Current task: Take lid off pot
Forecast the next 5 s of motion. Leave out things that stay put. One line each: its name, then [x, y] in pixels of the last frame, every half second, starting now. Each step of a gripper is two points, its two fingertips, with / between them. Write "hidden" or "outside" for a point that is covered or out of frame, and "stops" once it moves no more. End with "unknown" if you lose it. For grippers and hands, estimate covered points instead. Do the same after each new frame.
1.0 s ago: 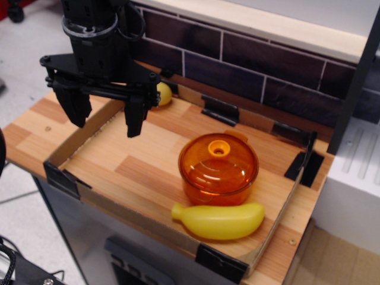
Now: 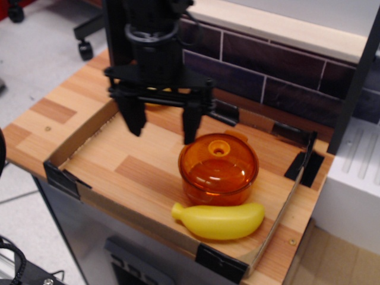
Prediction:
orange transparent lid: [218, 163] [218, 163] [218, 163] [218, 163] [220, 164] [213, 154] [191, 118] [157, 135] [145, 153] [148, 156] [149, 159]
black robot gripper: [137, 135]/[189, 143] [174, 138]/[226, 146] [195, 148]/[246, 156] [202, 150]/[242, 157] [208, 154]/[233, 159] [200, 143]/[227, 147] [176, 106]/[203, 107] [143, 123]/[166, 125] [133, 141]/[155, 145] [133, 144]/[159, 149] [123, 144]/[167, 153]

